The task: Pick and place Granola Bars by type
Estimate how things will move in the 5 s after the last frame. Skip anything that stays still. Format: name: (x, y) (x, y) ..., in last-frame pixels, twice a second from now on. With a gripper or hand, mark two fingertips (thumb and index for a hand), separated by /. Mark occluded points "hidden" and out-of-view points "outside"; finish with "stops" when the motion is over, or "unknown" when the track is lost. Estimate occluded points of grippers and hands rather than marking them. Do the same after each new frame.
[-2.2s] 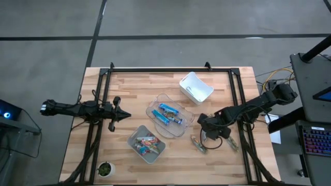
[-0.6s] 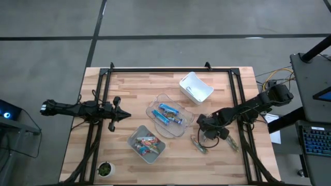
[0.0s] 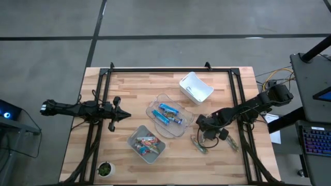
blue and white granola bar: (203, 132) (202, 127) (200, 120) (197, 105) (197, 90) (198, 81) (199, 80) (199, 84) (199, 87) (200, 90) (200, 90)
right gripper: (205, 133)/(201, 130) (204, 128)/(200, 124) (202, 120)/(199, 117) (198, 107)/(197, 103) (198, 92)/(199, 89) (199, 84)/(201, 81) (199, 83)/(201, 80) (198, 85)/(201, 82) (197, 87)/(201, 85) (195, 89)/(203, 84) (195, 88)/(203, 84)

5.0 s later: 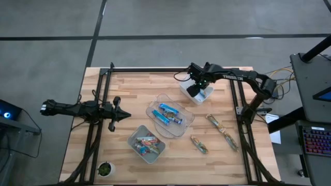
right gripper: (195, 88)/(203, 84) (196, 86)/(204, 80) (197, 89)/(203, 82) (196, 104)/(200, 96) (190, 122)/(195, 115) (188, 130)/(192, 123) (193, 136)/(195, 128) (198, 142)/(199, 132) (198, 145)/(202, 137) (197, 145)/(202, 138) (194, 148)/(201, 140)

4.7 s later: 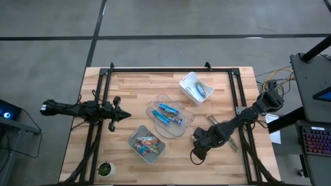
green granola bar: (199, 144) hidden (199, 144) (199, 144) (199, 144) (199, 144) (200, 145) (200, 145) (201, 144) (200, 130) (199, 116)
right gripper: (196, 146)/(202, 138) (193, 149)/(200, 142) (194, 148)/(201, 141) (195, 147)/(202, 141) (195, 147)/(202, 141) (196, 146)/(201, 142) (197, 146)/(201, 143) (198, 146)/(201, 143) (199, 145)/(202, 142) (199, 132)/(201, 129) (198, 118)/(201, 115)

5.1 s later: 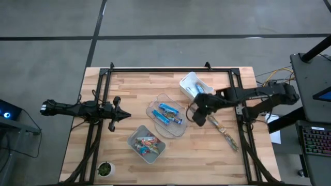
green granola bar: (199, 114) (198, 94) (197, 87) (195, 88) (194, 90) stops
right gripper: (198, 115)/(201, 112) (197, 96)/(200, 92) (195, 88)/(199, 85) (193, 89)/(197, 87) (192, 90)/(197, 86) (197, 90)/(204, 84) (209, 98)/(214, 89) (213, 112)/(216, 104) (213, 122)/(215, 113) (212, 125)/(216, 116) (213, 126)/(217, 118)

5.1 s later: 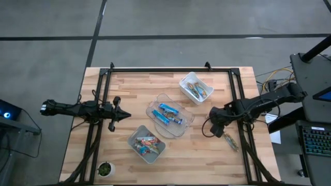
tan granola bar: (216, 123) (216, 123) (216, 123) (216, 123) (216, 123) (215, 123) (214, 122) (210, 116) (205, 104) (201, 90) (198, 82)
right gripper: (213, 126)/(217, 118) (213, 126)/(218, 118) (213, 127)/(218, 119) (213, 126)/(218, 121) (214, 125)/(217, 121) (214, 124)/(217, 121) (213, 124)/(216, 121) (209, 118)/(212, 115) (205, 107)/(207, 104) (201, 93)/(204, 90) (199, 84)/(201, 81)

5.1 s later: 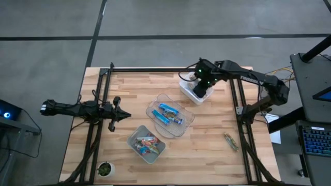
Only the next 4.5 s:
tan granola bar: (198, 80) (198, 79) (197, 82) (196, 85) (197, 86) stops
right gripper: (198, 83)/(201, 80) (198, 82)/(201, 78) (196, 84)/(199, 81) (194, 87)/(199, 82) (194, 87)/(201, 81) (195, 85)/(202, 79) (196, 84)/(203, 78) (199, 87)/(205, 80) (204, 96)/(209, 88) (209, 104)/(214, 96)
human hand: outside (210, 185)/(208, 182) (206, 183)/(204, 180) (202, 182)/(200, 179) (201, 182)/(200, 178) outside outside outside outside outside

